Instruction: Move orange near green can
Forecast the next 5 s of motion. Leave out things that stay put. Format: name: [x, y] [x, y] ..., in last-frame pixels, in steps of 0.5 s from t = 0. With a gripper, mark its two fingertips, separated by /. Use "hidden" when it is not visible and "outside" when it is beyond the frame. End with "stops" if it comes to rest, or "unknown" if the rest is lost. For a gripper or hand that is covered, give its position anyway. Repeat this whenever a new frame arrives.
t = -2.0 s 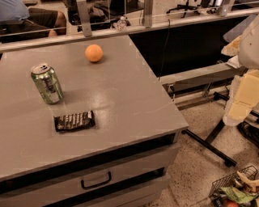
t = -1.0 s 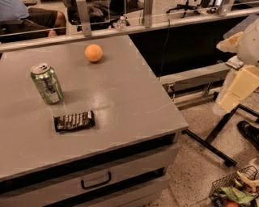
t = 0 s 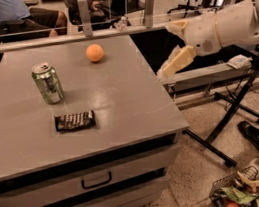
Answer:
robot gripper: [160, 76]/[166, 27] [146, 74]/[152, 26] [137, 73]/[149, 27] [126, 74]/[144, 34] [116, 74]/[136, 39] [108, 69]/[128, 38] [100, 65]/[121, 38] [92, 63]/[111, 38] [87, 61]/[104, 41] [89, 57]/[99, 43] [89, 56]/[97, 43]

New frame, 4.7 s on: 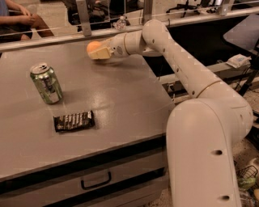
orange: [96, 50] [95, 50] [94, 50] [91, 52] [84, 58] [76, 66] [72, 75] [72, 86] [72, 90] stops
robot gripper: [90, 56]/[97, 43] [89, 56]/[97, 43] [88, 56]/[96, 43] [85, 59]/[93, 45] [78, 66]/[87, 51] [70, 74]/[79, 57] [66, 84]/[75, 67] [66, 94]/[75, 76] [67, 99]/[75, 80] [67, 100]/[76, 81] [69, 102]/[78, 80]

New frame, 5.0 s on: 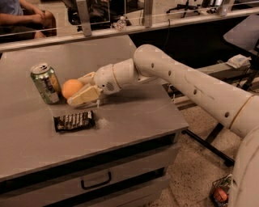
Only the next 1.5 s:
robot gripper: [69, 102]/[78, 80] [73, 106]/[82, 73] [83, 102]/[96, 64] [96, 95]/[114, 55]

